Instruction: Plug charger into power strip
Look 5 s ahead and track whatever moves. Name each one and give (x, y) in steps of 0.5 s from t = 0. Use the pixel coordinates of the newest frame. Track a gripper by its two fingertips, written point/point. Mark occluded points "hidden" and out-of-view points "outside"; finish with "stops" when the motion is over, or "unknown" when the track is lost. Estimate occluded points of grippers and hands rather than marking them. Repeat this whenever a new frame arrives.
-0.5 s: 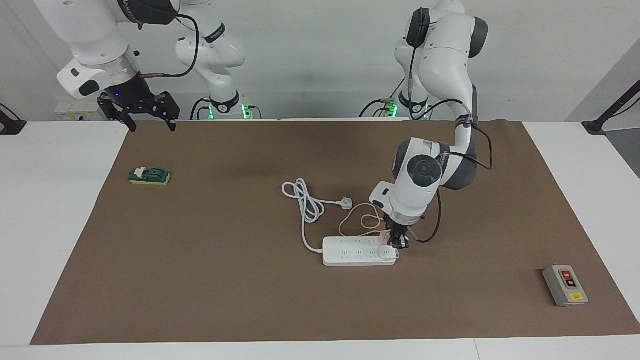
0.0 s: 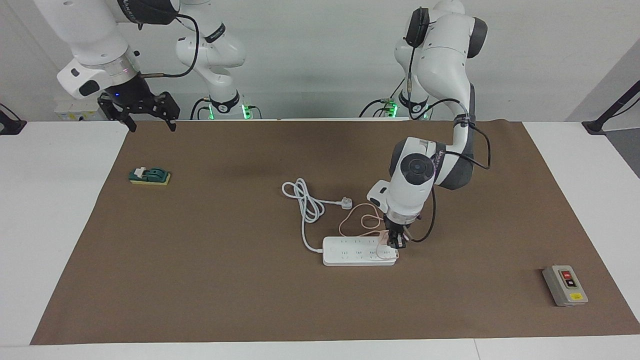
robot's left gripper: (388, 235)/(391, 243) (388, 235)/(390, 244) (388, 235)/(390, 244) (381, 226)/(388, 252) (400, 222)/(411, 249) (430, 187)/(454, 211) (458, 177)/(494, 183) (477, 160)/(513, 163) (478, 154)/(513, 155) (485, 137)/(519, 137) (483, 142)/(517, 142)

